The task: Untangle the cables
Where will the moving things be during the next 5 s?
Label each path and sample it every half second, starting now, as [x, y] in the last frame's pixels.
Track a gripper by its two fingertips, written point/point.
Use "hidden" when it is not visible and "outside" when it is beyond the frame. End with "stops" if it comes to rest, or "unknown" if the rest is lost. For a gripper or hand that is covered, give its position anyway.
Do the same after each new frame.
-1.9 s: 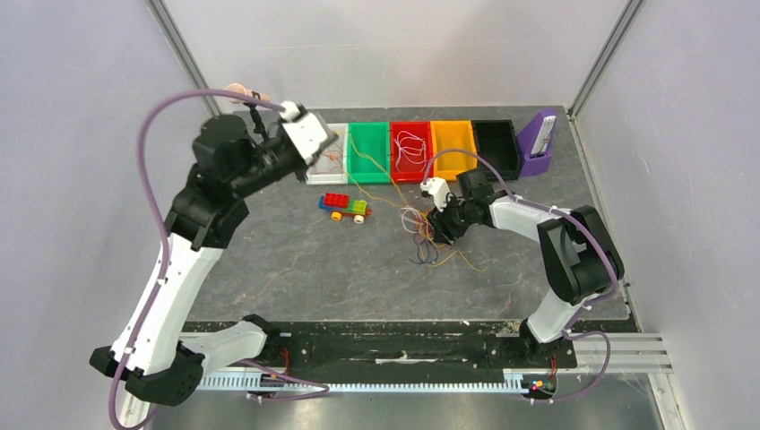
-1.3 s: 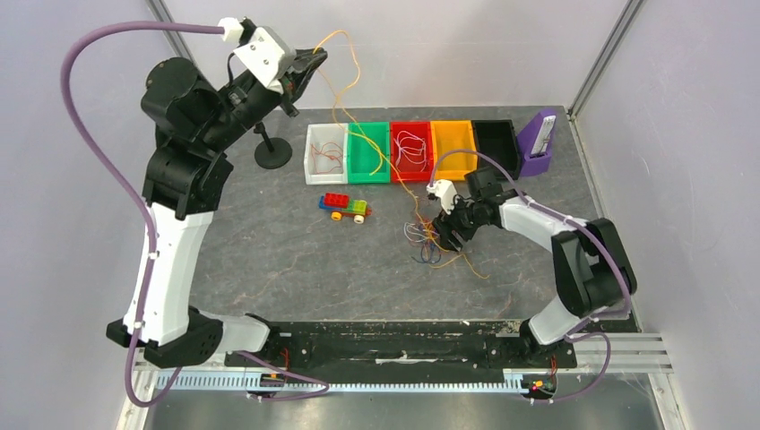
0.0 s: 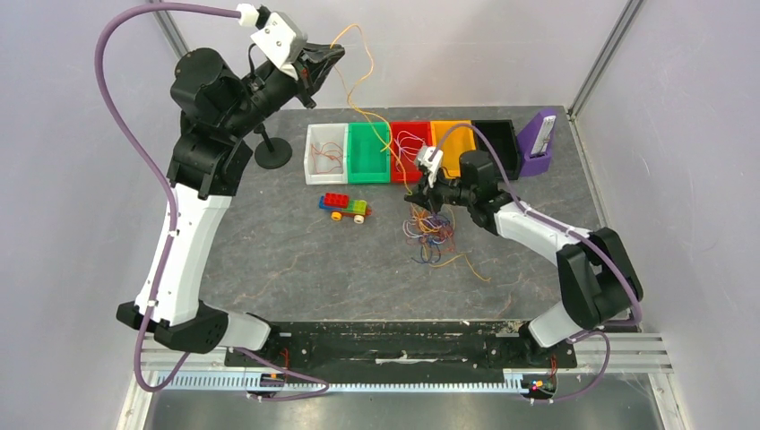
long yellow cable: [382, 133] [397, 146] [412, 159] [414, 171] [420, 189] [423, 205] [416, 213] [414, 211] [418, 208] [422, 209] [421, 196]
dark blue cable: [427, 244] [419, 240] [411, 236] stops
white cable: [419, 227] [409, 226] [400, 225] stops
short yellow-orange cable: [457, 259] [447, 258] [437, 258] stops
thin red cable: [433, 233] [424, 228] [414, 224] stops
robot's left gripper: [344, 48]/[344, 48] [361, 127]/[361, 127] [368, 150]/[368, 150] [367, 158]/[367, 158] [394, 158]/[394, 158] [400, 181]/[400, 181] [408, 186]/[408, 186] [409, 190]/[409, 193] [398, 162]/[402, 192] [418, 179]/[418, 189] [401, 205]/[401, 205]
robot's right gripper: [405, 196]/[405, 196] [414, 145]/[415, 144] [403, 157]/[403, 156] [404, 180]/[404, 180] [408, 164]/[408, 163] [410, 172]/[415, 157] [409, 178]/[411, 167] [409, 180]/[409, 179] [424, 174]/[425, 173] [423, 176]/[424, 175] [431, 150]/[432, 150]

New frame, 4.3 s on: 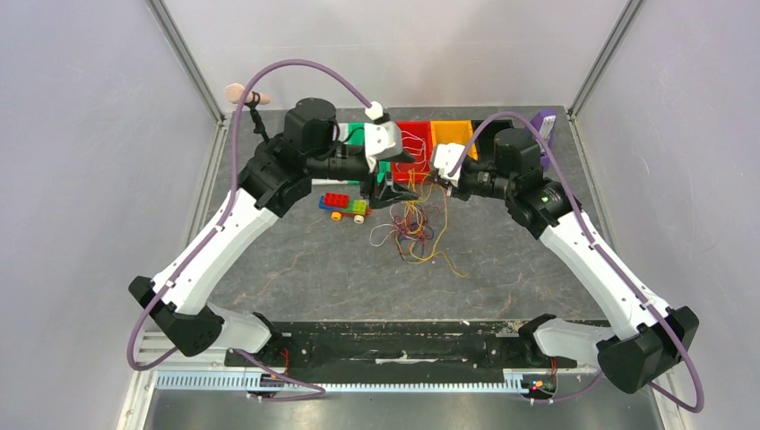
long yellow cable: [423, 214] [421, 200] [425, 199] [422, 214] [417, 217] [423, 213] [427, 203] [424, 192] [426, 204] [431, 210] [435, 148]
robot's left gripper: [416, 162]/[419, 194] [401, 203]/[401, 203] [364, 168]/[375, 192] [399, 127]/[406, 159] [427, 179]/[434, 203] [444, 184]/[448, 198] [435, 197]/[435, 197] [415, 174]/[415, 174] [405, 183]/[405, 183] [430, 220]/[430, 220] [390, 196]/[390, 217]
robot's right gripper: [425, 176]/[425, 175] [428, 161]/[428, 160] [439, 151]/[439, 150] [428, 175]/[428, 175] [423, 173]/[423, 173] [424, 161]/[424, 161] [431, 149]/[431, 148] [445, 149]/[445, 149] [451, 187]/[451, 187] [443, 240]/[443, 240] [471, 119]/[472, 119]

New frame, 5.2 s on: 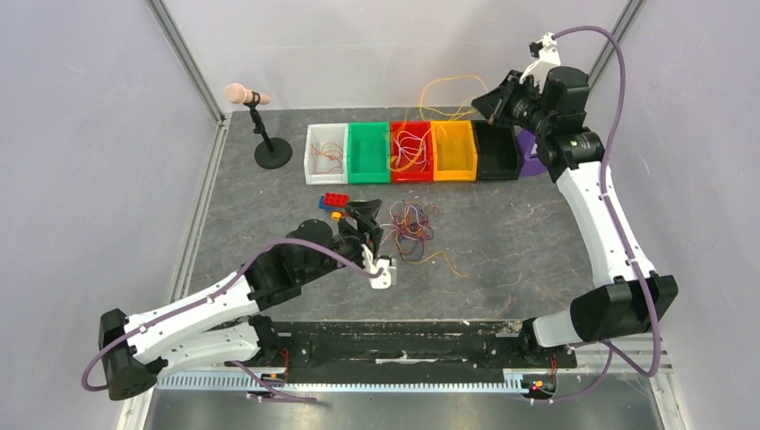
long yellow cable: [437, 115] [443, 105] [455, 128] [454, 136] [453, 141] [454, 142] [455, 118] [452, 121] [456, 123] [455, 142] [454, 150]
robot's left gripper: [382, 202]/[383, 228] [375, 197]/[382, 225] [369, 188]/[378, 216] [366, 184]/[376, 212] [364, 181]/[375, 209] [360, 178]/[372, 206] stops
robot's right gripper: [476, 100]/[476, 101] [475, 87]/[475, 87] [480, 90]/[481, 90] [477, 124]/[477, 124] [470, 112]/[470, 112] [471, 96]/[472, 95] [473, 73]/[473, 73] [472, 85]/[472, 85] [476, 94]/[476, 94] [473, 107]/[474, 107] [470, 132]/[471, 132]

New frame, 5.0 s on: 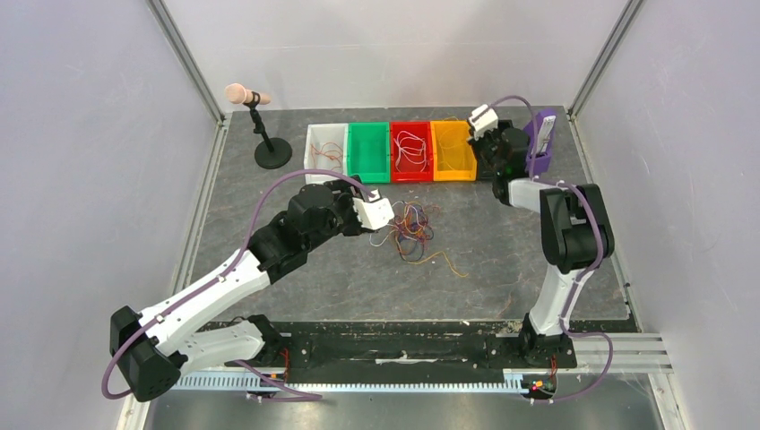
dark blue cable: [410, 236] [410, 236] [410, 236] [410, 236] [410, 236] [410, 236] [410, 236] [409, 235] [407, 200] [382, 121] [354, 104]
white cable: [394, 227] [394, 227] [394, 227] [394, 227] [394, 227] [394, 227] [394, 227] [395, 226] [405, 220] [408, 215] [411, 224]
short yellow-orange cable: [435, 258] [435, 258] [435, 258] [435, 258] [435, 258] [435, 258] [435, 258] [435, 258] [442, 248] [448, 243] [450, 247]
thin red cable: [413, 226] [413, 226] [413, 226] [413, 226] [413, 226] [413, 226] [413, 228] [414, 228] [421, 227] [426, 226] [430, 233]
robot's left gripper: [357, 180]/[369, 206] [356, 180]/[369, 206] [356, 180]/[369, 207] [355, 181]/[369, 210] [380, 211]/[389, 221] [387, 206]/[397, 211] [398, 219]/[409, 223] [405, 221]/[405, 221] [385, 158]/[385, 158] [347, 63]/[347, 63] outside
robot's right gripper: [470, 131]/[471, 131] [457, 137]/[458, 137] [450, 151]/[462, 144] [454, 130]/[479, 115] [433, 197]/[446, 182] [423, 214]/[433, 205] [414, 216]/[427, 205] [420, 221]/[430, 214] [425, 219]/[436, 212] [426, 222]/[438, 213] [428, 230]/[442, 217]

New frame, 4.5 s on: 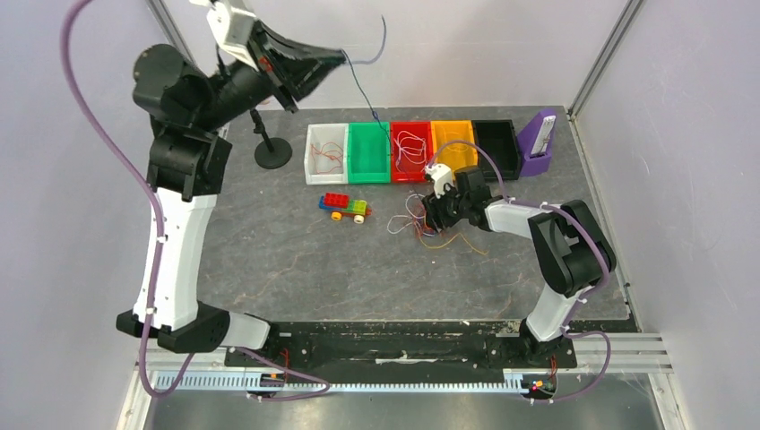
dark blue cable: [380, 114] [351, 103] [336, 101] [344, 96] [352, 92] [359, 101] [367, 119] [369, 142] [369, 152] stops
robot's left gripper: [343, 53]/[343, 53] outside [327, 22]/[327, 22] [351, 12]/[351, 12] [357, 21]/[357, 21] [345, 7]/[345, 7] [353, 58]/[353, 58] [367, 134]/[367, 134] [368, 160]/[371, 160] [352, 129]/[372, 137] [392, 210]/[400, 221]
robot's right gripper: [426, 223]/[438, 213] [429, 232]/[443, 218] [423, 213]/[438, 189] [439, 192]/[459, 174] [441, 191]/[461, 174] [441, 193]/[462, 176] [445, 194]/[466, 178] [446, 198]/[467, 184] [447, 200]/[467, 186] [444, 211]/[462, 197] [434, 238]/[442, 232]

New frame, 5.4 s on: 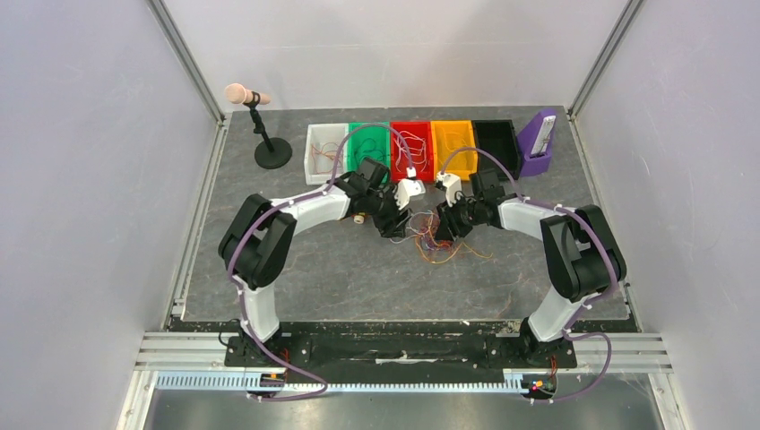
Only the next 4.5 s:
white cable: [413, 228] [414, 225] [386, 167] [353, 100] [386, 79] [403, 116] [410, 130] [411, 146] stops
short yellow-orange cable: [450, 251] [457, 250] [461, 250] stops
thin red cable: [435, 236] [443, 233] [441, 228] [437, 223] stops
robot's left gripper: [400, 220]/[405, 235] [399, 228]/[399, 228] [356, 126]/[356, 126] [311, 13]/[311, 13] [348, 31]/[348, 31] [398, 68]/[398, 68] [399, 94]/[399, 94] [414, 135]/[414, 135] [407, 143]/[411, 146] [395, 105]/[414, 120]
robot's right gripper: [436, 237]/[442, 232] [445, 235]/[449, 232] [456, 233]/[462, 229] [454, 236]/[466, 227] [454, 241]/[473, 225] [457, 238]/[477, 222] [456, 233]/[476, 218] stops

